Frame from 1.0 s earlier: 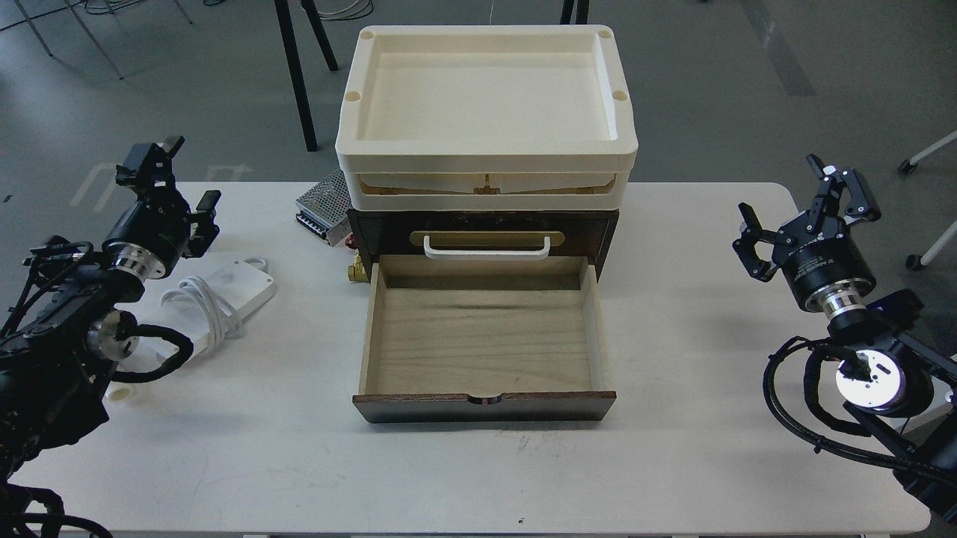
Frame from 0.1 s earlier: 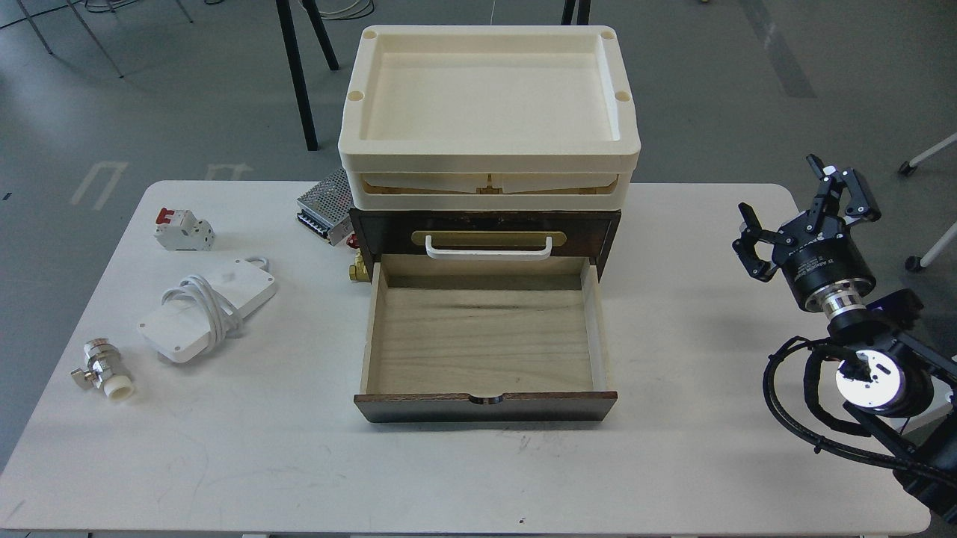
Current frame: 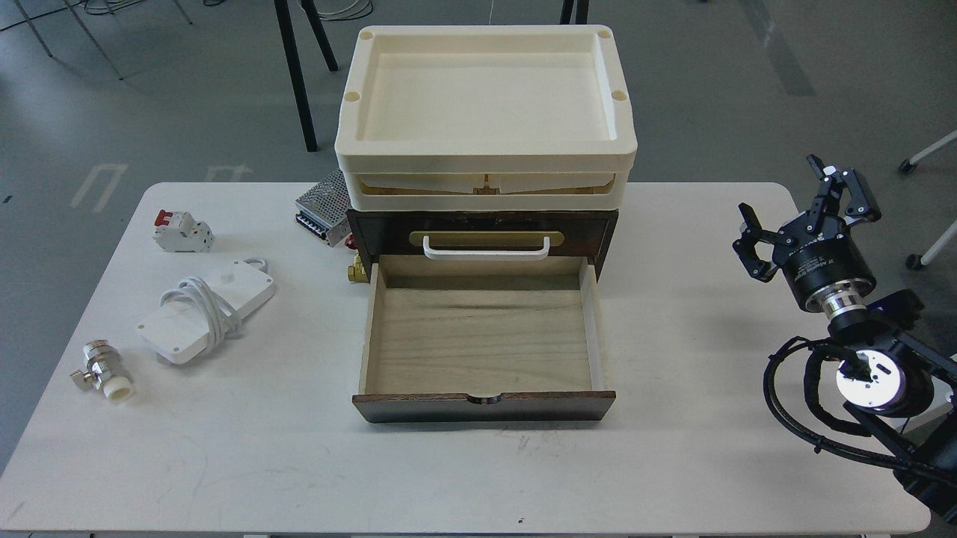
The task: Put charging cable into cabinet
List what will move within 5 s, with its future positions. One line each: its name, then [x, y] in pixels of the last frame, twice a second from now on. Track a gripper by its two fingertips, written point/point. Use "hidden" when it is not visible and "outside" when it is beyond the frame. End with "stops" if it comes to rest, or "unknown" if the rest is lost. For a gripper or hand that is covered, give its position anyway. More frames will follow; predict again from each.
white power strip with coiled cable: [208, 309] [208, 309] [208, 309] [208, 309] [208, 309] [207, 302] [174, 261] [80, 191] [4, 75] hidden hidden
robot's left gripper: outside [92, 80]/[47, 103] [162, 250]/[109, 228] [181, 337]/[132, 322] [226, 328]/[183, 318] [216, 329]/[210, 326] [204, 322]/[204, 322] [51, 244]/[51, 244] outside outside outside

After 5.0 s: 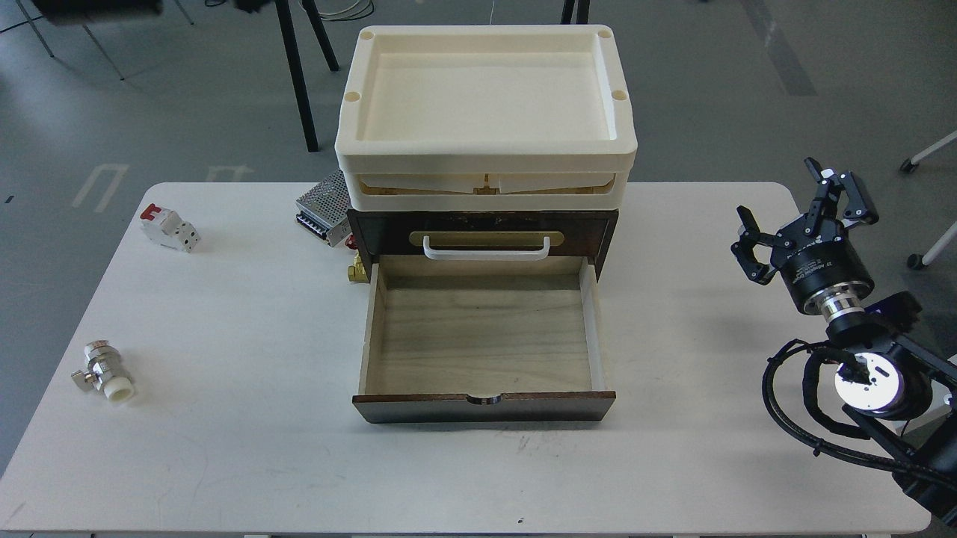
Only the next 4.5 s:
white power strip with coiled cable: hidden [535, 214] [496, 294] [503, 314] [497, 332] [498, 351] stops
robot's left gripper: outside [498, 237]/[498, 237] [466, 316]/[466, 316] [482, 334]/[482, 334] [479, 354]/[478, 354] [485, 372]/[470, 358] [489, 366]/[463, 343] [436, 306]/[410, 285] [246, 231]/[232, 259] [141, 190]/[160, 242]

